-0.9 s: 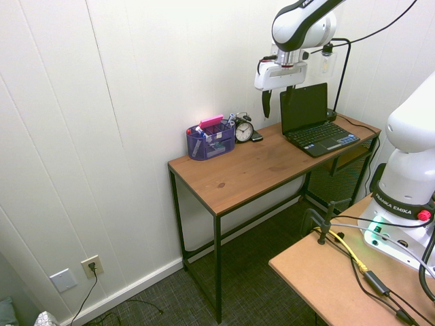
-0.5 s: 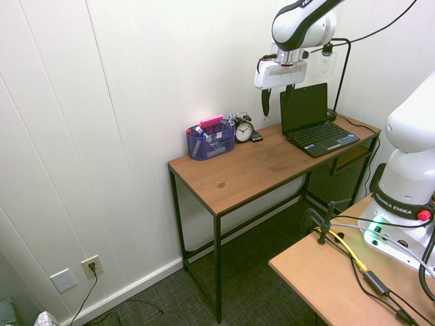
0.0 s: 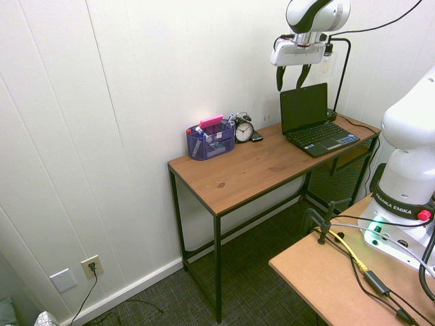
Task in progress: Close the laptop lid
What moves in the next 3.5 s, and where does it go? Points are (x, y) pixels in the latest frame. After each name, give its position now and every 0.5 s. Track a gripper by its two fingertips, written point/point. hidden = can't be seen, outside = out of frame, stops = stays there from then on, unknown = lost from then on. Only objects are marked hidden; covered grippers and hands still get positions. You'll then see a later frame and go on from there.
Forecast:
robot gripper: (279, 91)/(297, 89) (284, 80)/(302, 79) (285, 76)/(297, 77) (286, 84)/(292, 84) (291, 93)/(294, 94) (299, 99)/(301, 100) (309, 104)/(311, 105) (314, 111)/(317, 111)

